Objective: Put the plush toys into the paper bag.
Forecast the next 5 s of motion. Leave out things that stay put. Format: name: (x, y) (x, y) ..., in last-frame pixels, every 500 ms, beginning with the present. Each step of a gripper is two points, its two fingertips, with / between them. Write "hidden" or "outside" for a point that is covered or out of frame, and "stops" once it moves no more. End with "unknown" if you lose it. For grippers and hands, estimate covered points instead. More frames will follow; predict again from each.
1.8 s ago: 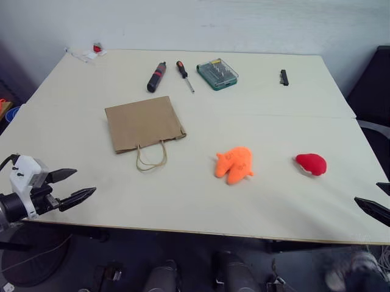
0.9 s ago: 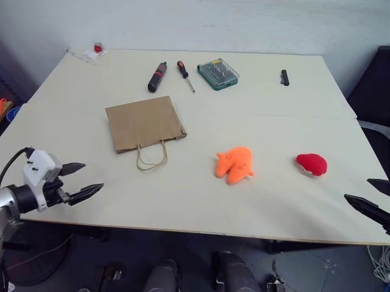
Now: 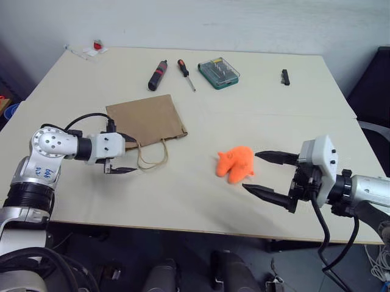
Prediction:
brown paper bag: (145, 124) (145, 124) (145, 124) (157, 135) (163, 146) (160, 144) (159, 142) (160, 144) (159, 144) (158, 144) (150, 142)
orange plush toy: (234, 164) (234, 164) (234, 164) (234, 164) (233, 163) (232, 162) (232, 162) (232, 162) (231, 162) (228, 147) (191, 142)
left gripper: (137, 141)/(138, 169) (143, 144)/(142, 162) (146, 151)/(146, 158) (170, 135)/(170, 137) (182, 124)/(182, 127) (164, 105)/(164, 107) (147, 90)/(147, 93) (160, 106)/(160, 109) (164, 112)/(165, 115) (164, 112)/(164, 114) (167, 113)/(167, 115)
right gripper: (255, 155)/(242, 185) (252, 155)/(239, 185) (249, 156)/(236, 186) (239, 151)/(227, 176) (202, 148)/(196, 158) (177, 155)/(175, 157) (183, 157)/(179, 160) (236, 139)/(226, 144) (244, 148)/(231, 155) (232, 146)/(224, 151) (197, 141)/(191, 146)

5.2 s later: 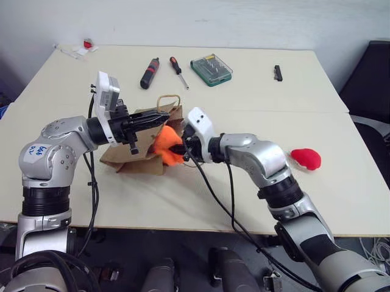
brown paper bag: (145, 141) (142, 144) (155, 140) (160, 138) (160, 139) (162, 139) (160, 139) (151, 141) (155, 145) (152, 146) (151, 147)
orange plush toy: (168, 145) (161, 150) (164, 146) (162, 145) (161, 147) (165, 147) (166, 147) (161, 147) (166, 146) (164, 149) (163, 149)
red plush toy: (305, 159) (303, 158) (305, 158) (305, 158) (304, 159) (275, 152) (203, 133) (169, 134) (169, 129) stops
left gripper: (169, 114)/(169, 116) (174, 114)/(174, 116) (163, 101)/(163, 103) (155, 96)/(156, 98) (154, 99)/(154, 101) (156, 101)/(157, 104) (161, 102)/(162, 104) (163, 102)/(164, 105) (154, 96)/(154, 98) (152, 102)/(152, 104) (146, 102)/(147, 104)
right gripper: (174, 143)/(169, 149) (158, 145)/(153, 151) (176, 141)/(164, 151) (242, 144)/(228, 153) (308, 151)/(296, 154) (275, 144)/(268, 147) (205, 123)/(200, 126) (169, 120)/(164, 123) (197, 113)/(177, 118) (204, 144)/(199, 146) (204, 147)/(202, 149)

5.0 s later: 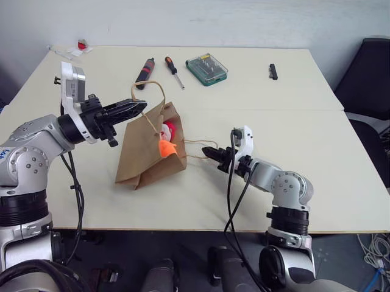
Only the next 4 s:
brown paper bag: (151, 147) (177, 130) (197, 129) (206, 134) (210, 137) (208, 133) (214, 137) (225, 148) (236, 158)
orange plush toy: (163, 149) (182, 134) (199, 133) (205, 140) (208, 143) (203, 138) (208, 141) (219, 148) (230, 156)
red plush toy: (168, 131) (190, 118) (208, 117) (216, 123) (219, 126) (216, 122) (218, 122) hidden hidden
left gripper: (146, 102)/(147, 104) (148, 88)/(148, 90) (158, 101)/(161, 109) (162, 127)/(170, 144) (177, 146)/(189, 168) (185, 135)/(199, 152) (189, 132)/(201, 147) (193, 137)/(200, 155) (197, 141)/(200, 162)
right gripper: (204, 147)/(202, 149) (226, 97)/(224, 99) (239, 96)/(233, 103) (246, 127)/(236, 142) (233, 153)/(224, 166) (213, 156)/(210, 161) (226, 159)/(222, 166) (270, 162)/(259, 178) (314, 164)/(297, 191)

